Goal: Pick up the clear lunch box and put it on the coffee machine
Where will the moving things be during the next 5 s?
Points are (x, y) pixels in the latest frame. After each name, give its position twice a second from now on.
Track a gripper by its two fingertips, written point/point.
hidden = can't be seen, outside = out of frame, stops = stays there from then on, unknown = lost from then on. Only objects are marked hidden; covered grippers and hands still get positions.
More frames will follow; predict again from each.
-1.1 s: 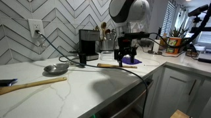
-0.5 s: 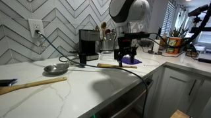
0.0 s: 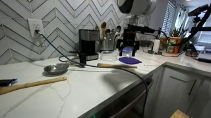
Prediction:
clear plastic lunch box: (109, 56) (109, 56) (109, 56) (109, 56) (109, 56) (109, 56) (108, 56) (109, 55) (110, 48) (111, 36) (113, 24)
gripper: (133, 56)/(121, 56) (131, 50)/(120, 47) (127, 51)/(116, 49) (124, 55)/(114, 53) (121, 56)/(114, 55) (118, 58)/(115, 58) (118, 59)/(115, 58) (117, 58)/(116, 58) (119, 53)/(119, 53) (128, 47)/(127, 47) (130, 30)/(129, 30)

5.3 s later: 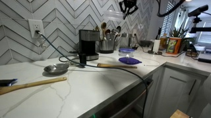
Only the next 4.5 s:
clear plastic lunch box: (114, 16) (104, 18) (94, 19) (90, 24) (88, 26) stops
gripper: (124, 20)/(124, 20) (111, 17)/(111, 16) (103, 22)/(103, 22) (99, 26)/(99, 25) (96, 29)/(95, 29) (98, 29)/(93, 28) (104, 21)/(93, 18) (109, 14)/(98, 12) (112, 18)/(100, 17) (112, 24)/(101, 23)

